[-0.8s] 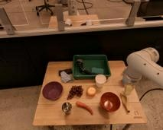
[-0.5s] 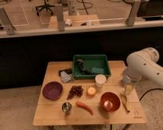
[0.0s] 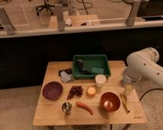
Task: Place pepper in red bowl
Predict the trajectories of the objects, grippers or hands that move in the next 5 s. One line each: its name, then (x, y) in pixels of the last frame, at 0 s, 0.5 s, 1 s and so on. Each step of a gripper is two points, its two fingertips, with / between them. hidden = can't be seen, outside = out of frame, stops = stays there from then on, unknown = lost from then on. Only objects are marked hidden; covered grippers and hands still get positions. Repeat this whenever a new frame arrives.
robot's right gripper: (126, 94)/(122, 76) (126, 94)/(122, 76) (126, 94)/(122, 76) (125, 95)/(120, 77) (110, 102)/(104, 84) (99, 107)/(92, 88) (99, 107)/(92, 89) (94, 112)/(87, 95) (92, 114)/(84, 98) (89, 115)/(83, 98) (89, 115)/(82, 99)

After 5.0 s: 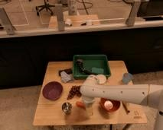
red chili pepper: (85, 107) (85, 107) (85, 107) (85, 109) (86, 108) (86, 103) (90, 95) (101, 91) (107, 94) (112, 98) (112, 99)
robot's right gripper: (89, 115)/(82, 99) (87, 114)/(83, 101) (88, 114)/(84, 102) (87, 112)/(85, 104) (87, 111)/(85, 105) (87, 104)/(86, 100) (89, 95)/(88, 90) (102, 92)/(100, 87) (108, 94)/(107, 90) (113, 99)/(111, 94) (116, 102)/(114, 95)

